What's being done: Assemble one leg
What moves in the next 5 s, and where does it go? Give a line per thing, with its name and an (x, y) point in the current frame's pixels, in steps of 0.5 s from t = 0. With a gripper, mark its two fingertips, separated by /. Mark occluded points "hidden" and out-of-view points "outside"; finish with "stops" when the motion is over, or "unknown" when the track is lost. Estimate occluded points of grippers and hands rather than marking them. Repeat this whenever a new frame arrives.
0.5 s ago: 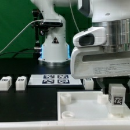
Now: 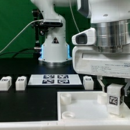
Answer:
gripper: (110, 92)/(122, 94) (115, 92)/(120, 97) (112, 91)/(126, 98) (109, 91)/outside (102, 97)/(129, 92) (108, 96)/(121, 95) (107, 95)/(119, 96) (113, 93)/(117, 97) (107, 92)/(127, 97) (103, 94)/outside (103, 100)/(129, 95)

